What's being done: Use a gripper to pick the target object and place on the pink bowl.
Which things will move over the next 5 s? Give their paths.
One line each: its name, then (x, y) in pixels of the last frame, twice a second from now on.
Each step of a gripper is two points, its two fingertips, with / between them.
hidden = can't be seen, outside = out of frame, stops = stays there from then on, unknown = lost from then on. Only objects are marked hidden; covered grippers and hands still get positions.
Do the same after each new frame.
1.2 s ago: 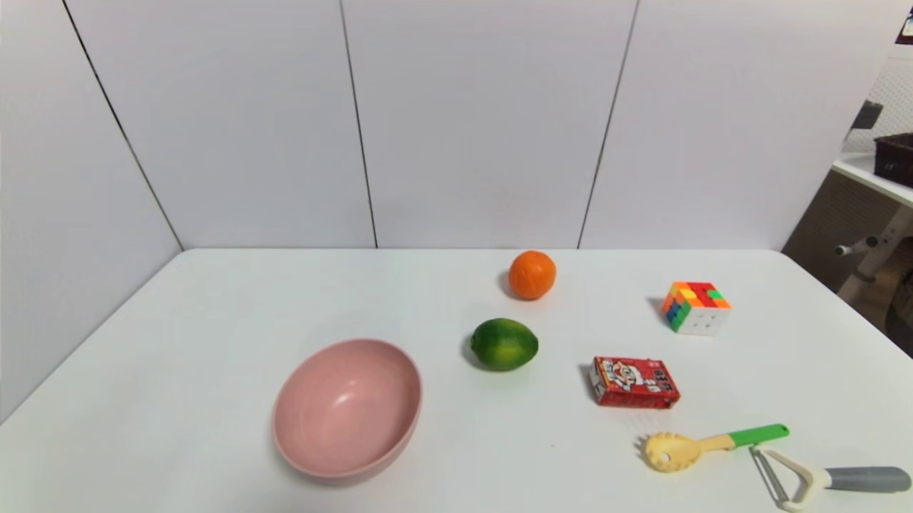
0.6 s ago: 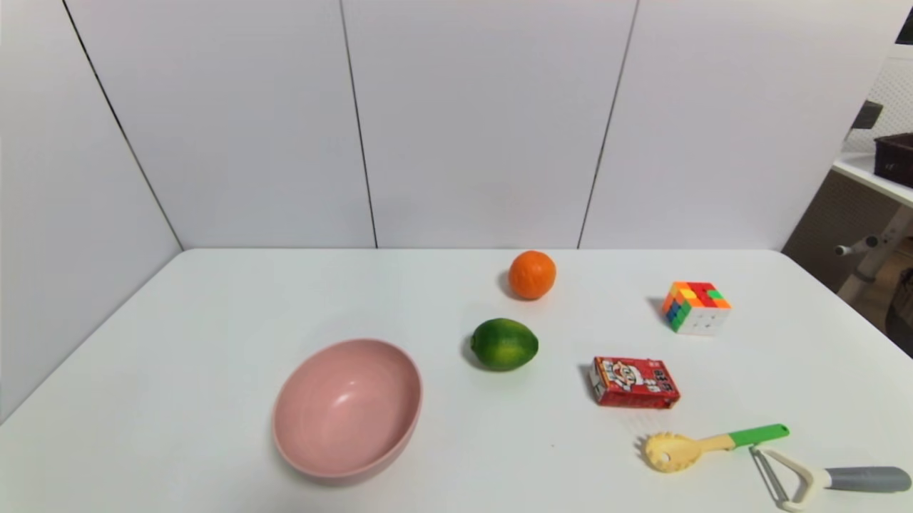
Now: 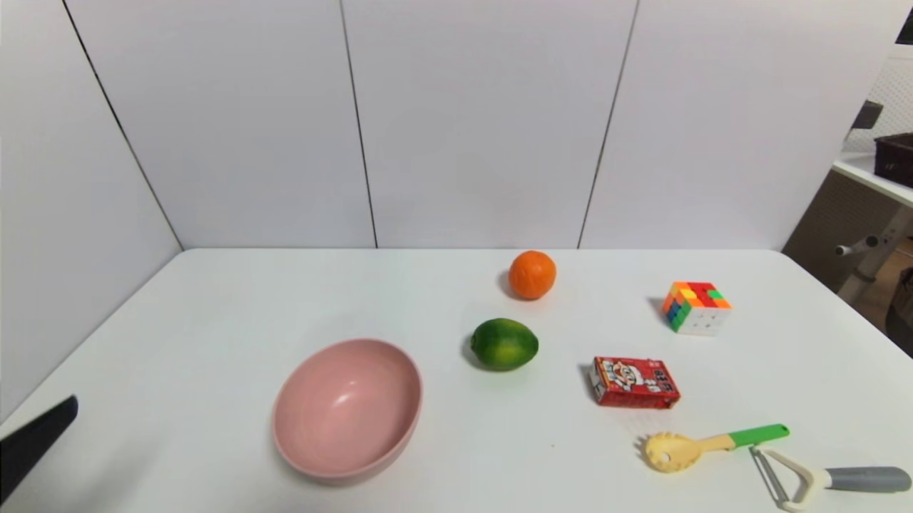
green lime: (504, 345) (504, 345) (504, 345) (504, 345) (504, 345) (504, 345) (504, 343) (503, 335) (484, 312) (400, 310) (319, 348)
robot's left gripper: outside/(53, 409) (198, 186)/(253, 249) (419, 228)/(446, 285) (490, 283)/(514, 345) (507, 301)/(530, 364) (507, 311)/(529, 371) (499, 316)/(521, 374) (500, 325)/(514, 361) (491, 301)/(508, 338) (398, 285)/(413, 326) (307, 344)/(320, 392)

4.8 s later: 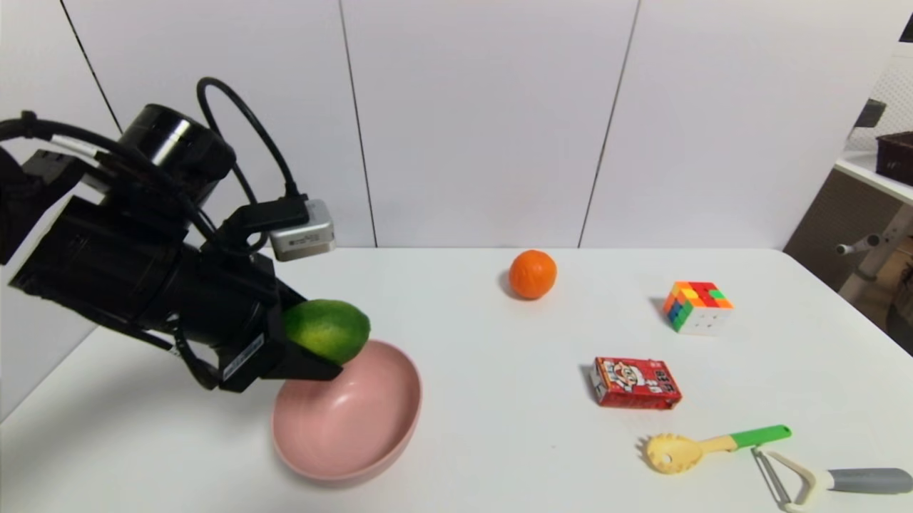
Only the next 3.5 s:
green lime: (324, 332) (312, 372) (337, 391) (340, 431) (337, 441) stops
robot's left gripper: (326, 318)/(340, 364) (309, 361)/(320, 410) (344, 359)/(357, 417) (340, 348)/(358, 419) (193, 370)/(239, 445) (7, 477)/outside outside outside

